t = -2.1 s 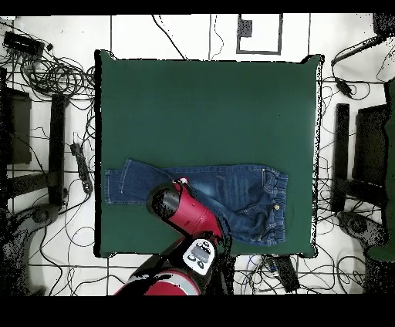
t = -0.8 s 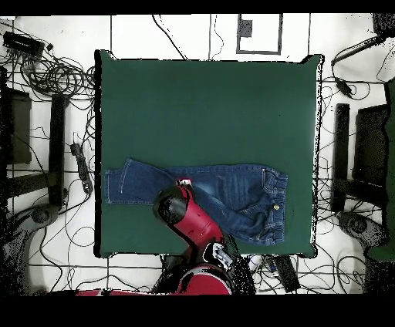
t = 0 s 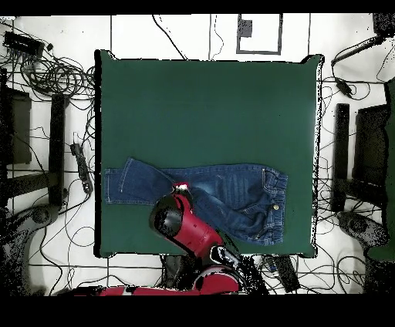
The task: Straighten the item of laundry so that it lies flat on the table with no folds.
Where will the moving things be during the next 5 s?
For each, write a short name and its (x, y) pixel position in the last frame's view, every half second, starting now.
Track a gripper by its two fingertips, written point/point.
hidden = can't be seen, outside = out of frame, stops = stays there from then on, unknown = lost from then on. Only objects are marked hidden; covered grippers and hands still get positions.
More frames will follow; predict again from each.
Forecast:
gripper: (191, 191)/(191, 191) (190, 191)/(190, 191) (189, 192)/(189, 192) (187, 194)/(187, 194) (187, 194)/(187, 194) (186, 193)/(187, 195) (180, 191)/(187, 196) (179, 192)/(186, 198) (179, 192)/(186, 198) (180, 192)/(186, 198) (182, 197)/(182, 197)

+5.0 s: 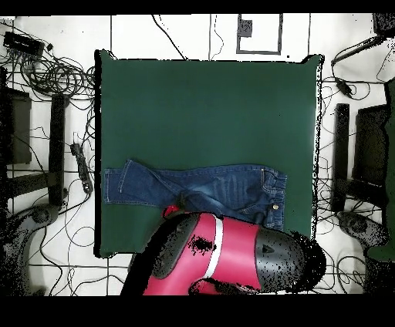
blue jeans: (206, 199) (206, 199) (205, 200) (199, 205) (194, 208) (188, 210) stops
gripper: (182, 197)/(182, 197) (182, 197)/(182, 197) (175, 207)/(175, 207) (156, 237)/(156, 237) (144, 255)/(144, 255) (146, 256)/(146, 256) (148, 257)/(148, 257) (149, 257)/(149, 257) (151, 252)/(158, 260) (157, 248)/(164, 257) (165, 252)/(171, 262)

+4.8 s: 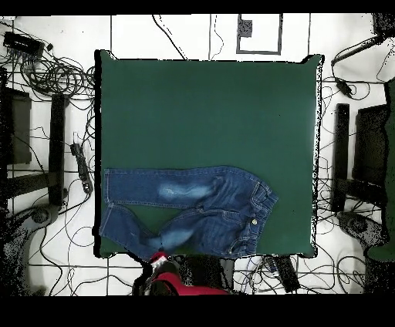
gripper: (164, 251)/(170, 261) (179, 253)/(185, 265) (175, 249)/(181, 259) (181, 243)/(181, 243) (195, 235)/(195, 235) (216, 223)/(216, 223) (214, 212)/(214, 212) (214, 211)/(214, 211) (215, 218)/(215, 218) (214, 228)/(214, 228) (204, 235)/(204, 235)

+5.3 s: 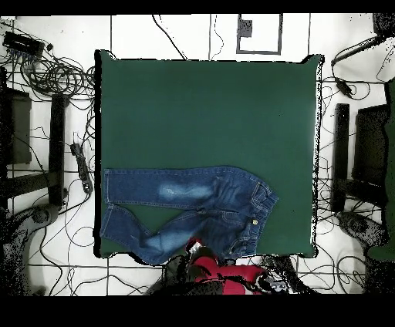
gripper: (203, 239)/(203, 239) (205, 250)/(205, 250) (216, 249)/(216, 249) (226, 247)/(226, 247) (219, 239)/(219, 239) (216, 236)/(216, 236) (219, 237)/(219, 237) (219, 233)/(219, 233) (222, 223)/(222, 223) (225, 207)/(225, 207) (214, 209)/(214, 209)

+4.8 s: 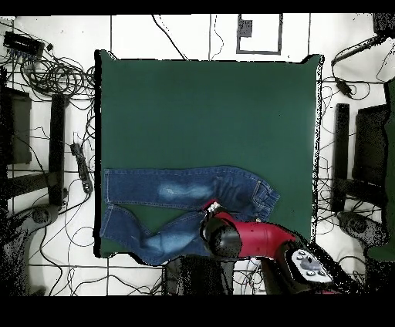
gripper: (216, 208)/(216, 208) (211, 227)/(211, 227) (216, 250)/(216, 250) (214, 252)/(214, 252) (216, 252)/(216, 252) (219, 249)/(219, 249) (219, 247)/(219, 247) (220, 246)/(220, 246) (232, 246)/(232, 246) (242, 245)/(242, 245) (233, 247)/(233, 247)

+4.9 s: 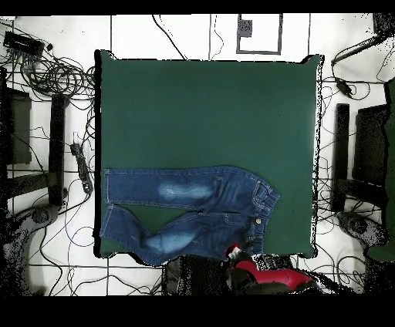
blue jeans: (191, 212) (191, 212) (191, 212) (191, 212) (191, 212) (193, 212) (195, 211) (198, 210) stops
gripper: (239, 248)/(239, 248) (228, 246)/(228, 246) (228, 246)/(228, 246) (228, 245)/(228, 245) (228, 245)/(228, 245) (234, 242)/(234, 242) (247, 235)/(247, 235) (266, 227)/(266, 227) (266, 222)/(266, 222) (235, 214)/(235, 214) (219, 209)/(219, 209)

